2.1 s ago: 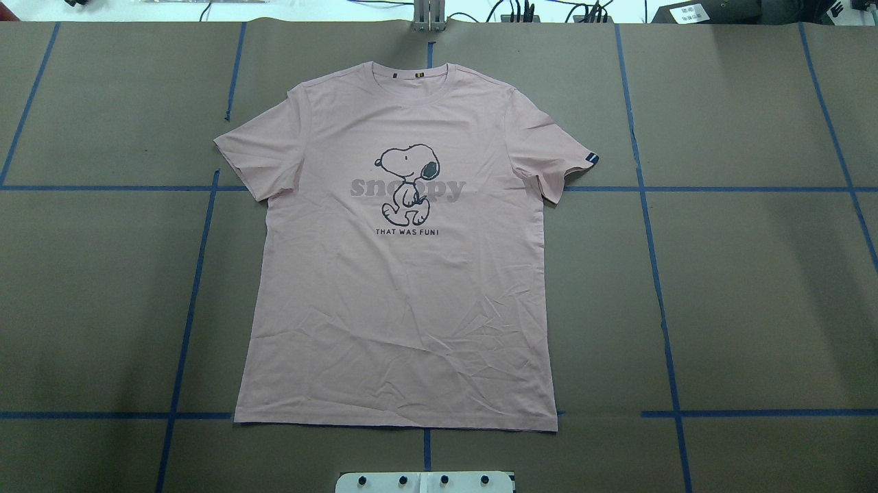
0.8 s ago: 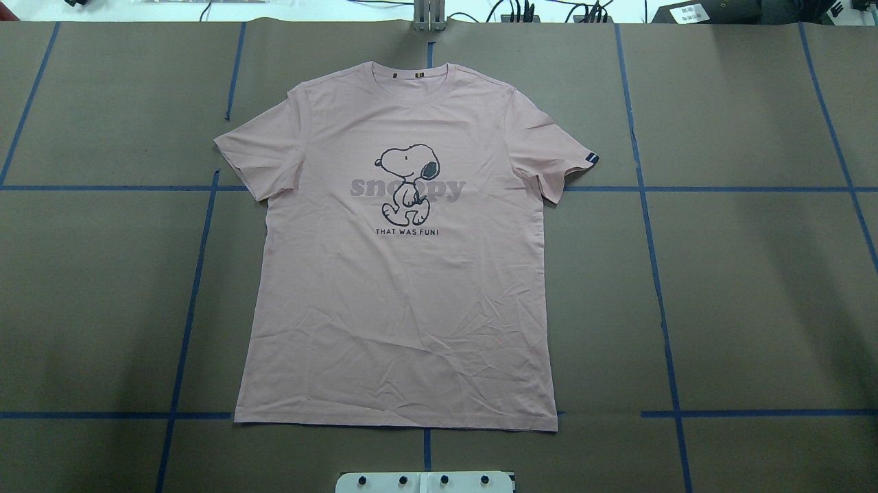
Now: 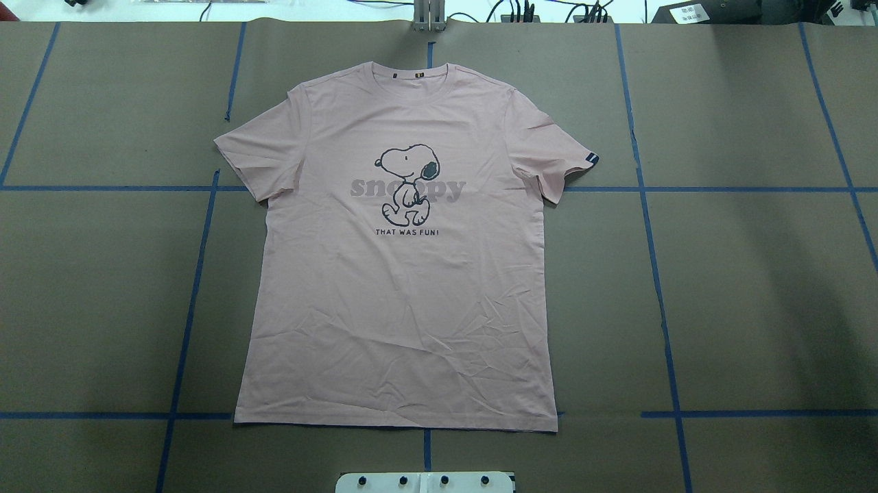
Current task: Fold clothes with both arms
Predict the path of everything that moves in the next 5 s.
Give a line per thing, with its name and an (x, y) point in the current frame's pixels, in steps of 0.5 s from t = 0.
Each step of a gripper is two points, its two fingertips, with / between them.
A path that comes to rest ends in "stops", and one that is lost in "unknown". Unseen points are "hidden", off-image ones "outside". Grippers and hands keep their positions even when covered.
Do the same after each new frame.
robot's left gripper: outside outside/(25, 42) (39, 42)/(82, 66) (45, 45)/(88, 69) stops
robot's right gripper: outside (788, 54)/(843, 51) (643, 65)/(693, 70) (590, 102)/(628, 107) (577, 131)/(607, 133) (575, 145)/(603, 145) (581, 149)/(608, 149) (581, 152)/(607, 152) (584, 152)/(599, 152) (582, 147)/(583, 147) (544, 116)/(545, 116)

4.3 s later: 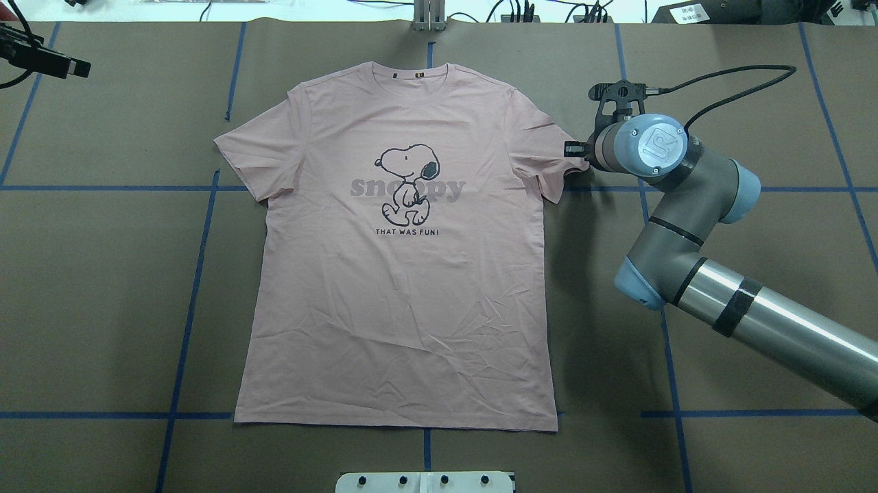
robot's left gripper: (45, 46)/(88, 70) (45, 46)/(88, 70) (45, 46)/(88, 70) (45, 46)/(88, 70) (58, 50)/(99, 75) (123, 66)/(169, 81) (184, 94)/(216, 96) (203, 119)/(232, 121) (210, 131)/(237, 133) (214, 136)/(236, 138) (217, 139)/(236, 141)
robot's right gripper: (588, 151)/(589, 151) (569, 134)/(570, 134) (512, 100)/(514, 100) (473, 104)/(474, 104) (451, 102)/(470, 105) (484, 67)/(537, 69) (600, 56)/(651, 54) (612, 56)/(663, 54) (615, 59)/(665, 56) (618, 62)/(668, 60) (621, 63)/(671, 60)

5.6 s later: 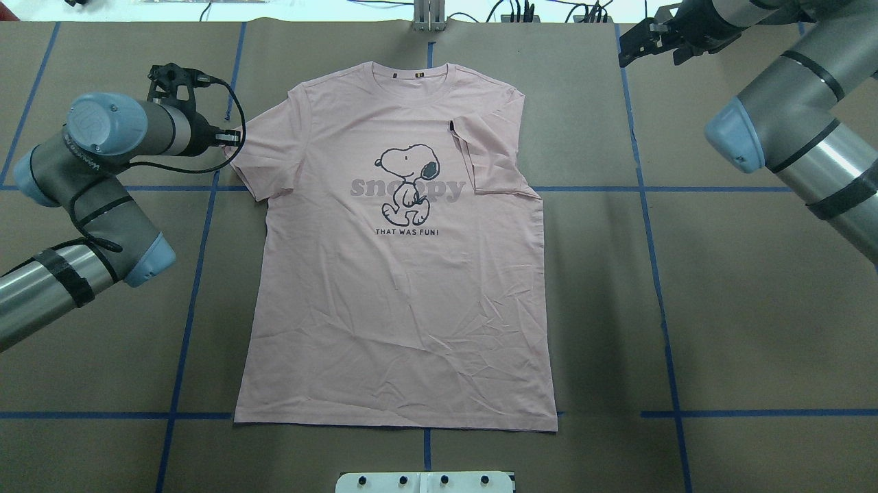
robot's left gripper: (236, 134)/(236, 134) (272, 120)/(272, 120) (329, 120)/(330, 120) (329, 118)/(346, 119) (297, 132)/(349, 138) (274, 198)/(327, 205) (252, 291)/(305, 294) (228, 358)/(270, 358) (227, 382)/(260, 382) (232, 399)/(257, 399) (236, 407)/(256, 407)
robot's right gripper: (622, 62)/(672, 60) (624, 62)/(674, 60) (623, 63)/(674, 61) (620, 63)/(671, 61) (586, 98)/(638, 101) (544, 218)/(602, 229) (526, 330)/(584, 343) (542, 357)/(597, 368) stops

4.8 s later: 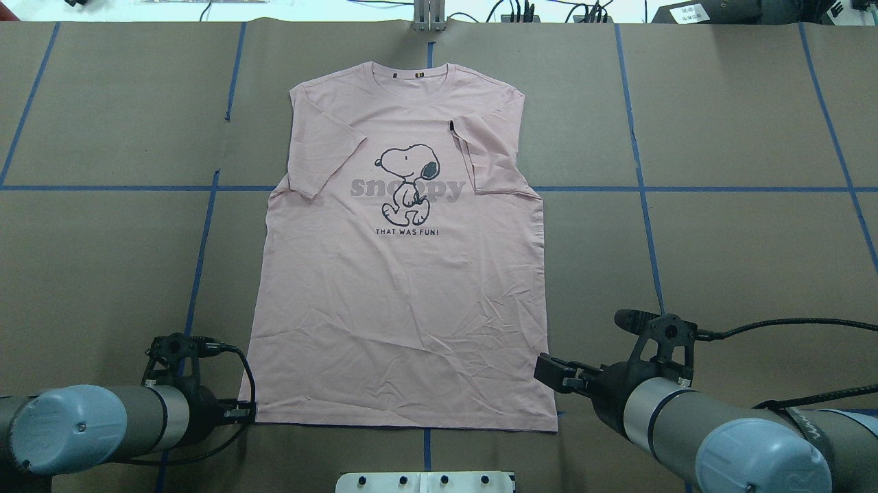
pink Snoopy T-shirt: (402, 255) (402, 255) (402, 255) (402, 255) (402, 255) (402, 255) (402, 255) (402, 255) (402, 255) (404, 258) (406, 294)
robot's left gripper: (235, 405)/(257, 406) (241, 410)/(253, 410) (247, 413)/(249, 413) (251, 413)/(253, 414) (253, 414)/(254, 414) (253, 414)/(254, 414) (253, 414)/(254, 414) (253, 414)/(255, 414) (254, 414)/(255, 414) (259, 418)/(260, 418) (243, 453)/(244, 453)
robot's right gripper: (542, 359)/(598, 370) (542, 361)/(597, 371) (540, 371)/(593, 380) (535, 404)/(572, 412) (536, 413)/(570, 419) (537, 417)/(567, 422) (537, 416)/(566, 421) (535, 415)/(561, 419) (540, 415)/(546, 416) (543, 408)/(544, 408) (575, 409)/(576, 409)

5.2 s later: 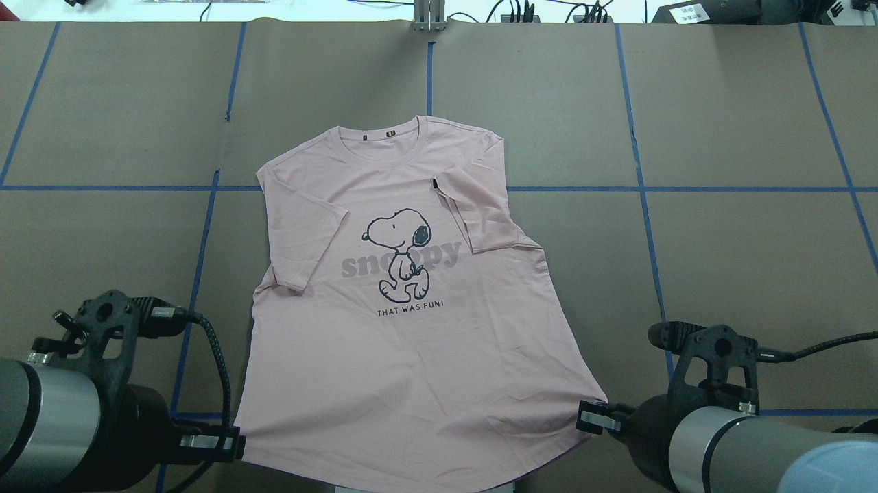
pink Snoopy T-shirt: (407, 318) (402, 281) (398, 245) (393, 229) (385, 222) (385, 216) stops
robot's left gripper: (239, 446)/(241, 446) (252, 366)/(254, 366) (238, 252)/(240, 252) (233, 185)/(235, 186) (231, 141)/(232, 141) (235, 135)/(237, 136) (208, 132)/(250, 142) (185, 194)/(226, 199) (226, 265)/(251, 264) (237, 279)/(262, 277) (249, 288)/(260, 287)
robot's right gripper: (595, 409)/(596, 410) (551, 341)/(552, 341) (548, 232)/(549, 232) (543, 169)/(544, 169) (512, 138)/(513, 139) (509, 133)/(510, 133) (494, 122)/(531, 126) (520, 122)/(570, 123) (522, 122)/(573, 123) stops

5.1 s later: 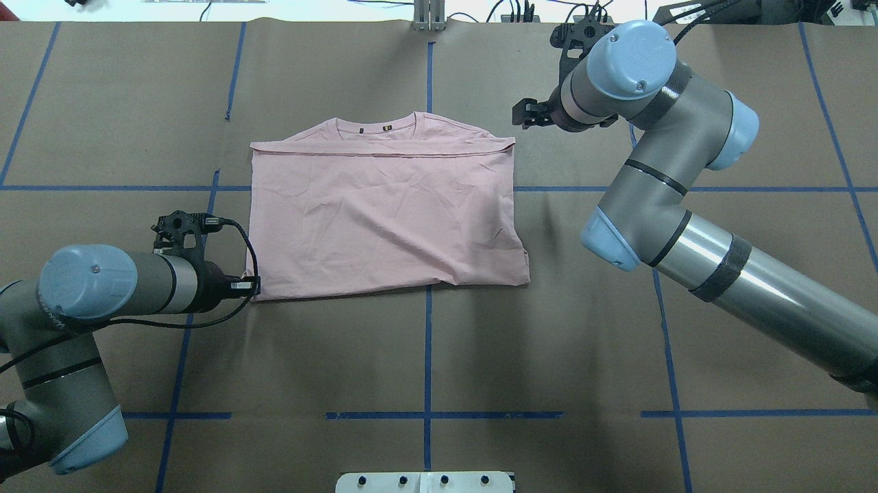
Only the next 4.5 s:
pink Snoopy T-shirt: (384, 210) (377, 210) (345, 204) (312, 180) (292, 163) stops
robot's left gripper: (253, 289)/(258, 289) (238, 286)/(238, 286) (178, 176)/(179, 177) (185, 65)/(185, 66) (160, 49)/(178, 59) (144, 40)/(188, 64) (161, 48)/(204, 69) (163, 57)/(206, 78) stops
robot's right gripper: (527, 125)/(577, 126) (528, 125)/(578, 126) (528, 125)/(579, 127) (527, 125)/(578, 127) (523, 127)/(573, 130) (463, 136)/(507, 151) (400, 164)/(439, 178) (382, 198)/(414, 206) (382, 205)/(406, 211) (376, 206)/(400, 211)

